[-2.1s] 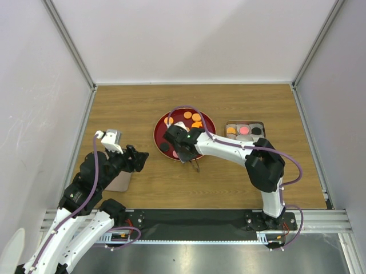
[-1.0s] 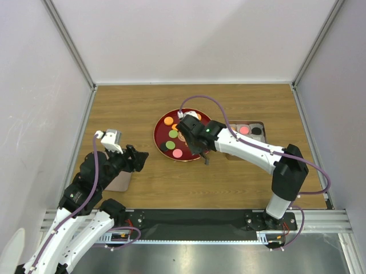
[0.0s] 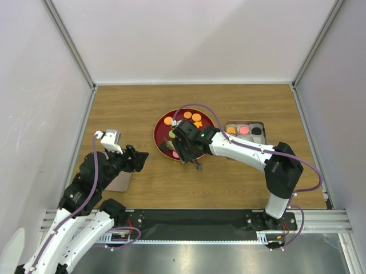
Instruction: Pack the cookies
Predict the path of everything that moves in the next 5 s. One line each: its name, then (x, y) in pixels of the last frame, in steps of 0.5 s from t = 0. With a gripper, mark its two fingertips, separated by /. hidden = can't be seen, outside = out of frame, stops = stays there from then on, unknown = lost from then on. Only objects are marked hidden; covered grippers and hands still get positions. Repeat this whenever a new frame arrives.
green round cookie: (170, 145) (170, 145) (170, 145) (175, 143) (192, 127) (231, 128) hidden hidden hidden hidden hidden
metal tongs: (183, 154) (183, 155) (182, 155) (187, 153) (202, 144) (236, 147) (247, 153) (247, 153) (245, 150) (240, 143) (216, 143)
robot's right gripper: (182, 161)/(191, 157) (183, 161)/(192, 157) (182, 161)/(190, 158) (186, 160)/(192, 158) (195, 150)/(201, 148) (233, 150)/(240, 150) (244, 158)/(251, 159) (244, 159)/(253, 160) (242, 153)/(253, 155) (236, 147)/(245, 147) (213, 149)/(222, 147)

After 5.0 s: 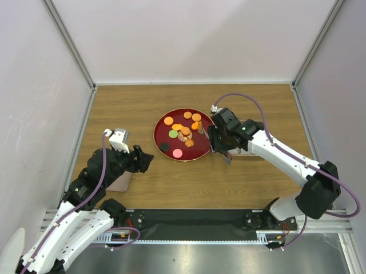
orange round cookie: (185, 131) (185, 131) (185, 131) (185, 131) (189, 127) (195, 121) (212, 115) hidden hidden hidden hidden
metal tongs: (214, 143) (203, 144) (198, 143) (197, 143) (201, 140) (206, 137) (226, 135) (258, 145) (260, 146) stops
robot's right gripper: (212, 149)/(222, 148) (201, 151)/(211, 148) (196, 149)/(204, 146) (197, 149)/(204, 146) (195, 148)/(203, 145) (198, 148)/(204, 146) (226, 140)/(232, 139) (256, 149)/(263, 150) (257, 152)/(264, 154) (257, 155)/(264, 157) (257, 156)/(265, 158)

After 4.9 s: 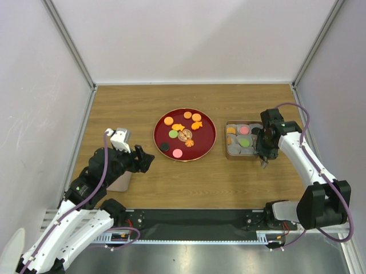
metal tongs: (260, 149) (259, 148) (241, 139) (199, 146) (197, 149) (198, 152) (198, 151) (198, 151) stops
robot's right gripper: (257, 156)/(265, 158) (254, 155)/(264, 157) (236, 141)/(245, 141) (198, 153)/(206, 150) (197, 158)/(205, 154) (198, 159)/(204, 157) (199, 157)/(203, 155) (198, 158)/(206, 155) stops

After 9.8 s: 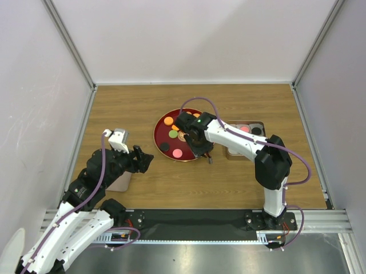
orange flower-shaped cookie: hidden hidden (213, 128) (225, 135) (233, 142) (233, 145) (233, 146) (233, 148) (233, 150) stops
metal tongs: (198, 148) (200, 146) (215, 143) (235, 150) (243, 157) (242, 159) (242, 160) (242, 160) (242, 160) (229, 156) (203, 148)
robot's right gripper: (200, 156)/(206, 153) (202, 154)/(208, 151) (211, 146)/(217, 144) (239, 156)/(246, 155) (242, 165)/(249, 165) (240, 165)/(247, 164) (240, 165)/(247, 165) (240, 166)/(248, 165) (239, 166)/(249, 165) (233, 156)/(242, 156) (199, 151)/(207, 149)

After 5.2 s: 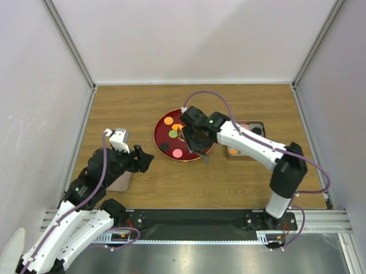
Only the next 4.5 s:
metal tongs: (193, 145) (186, 143) (181, 144) (181, 145) (182, 145) (193, 145) (222, 152) (248, 159) (251, 165) (249, 164)
robot's right gripper: (192, 151)/(200, 149) (184, 153)/(193, 149) (180, 151)/(189, 147) (182, 152)/(189, 148) (183, 153)/(190, 149) (189, 152)/(195, 148) (211, 153)/(218, 150) (244, 163)/(252, 164) (248, 169)/(256, 170) (246, 167)/(254, 168)

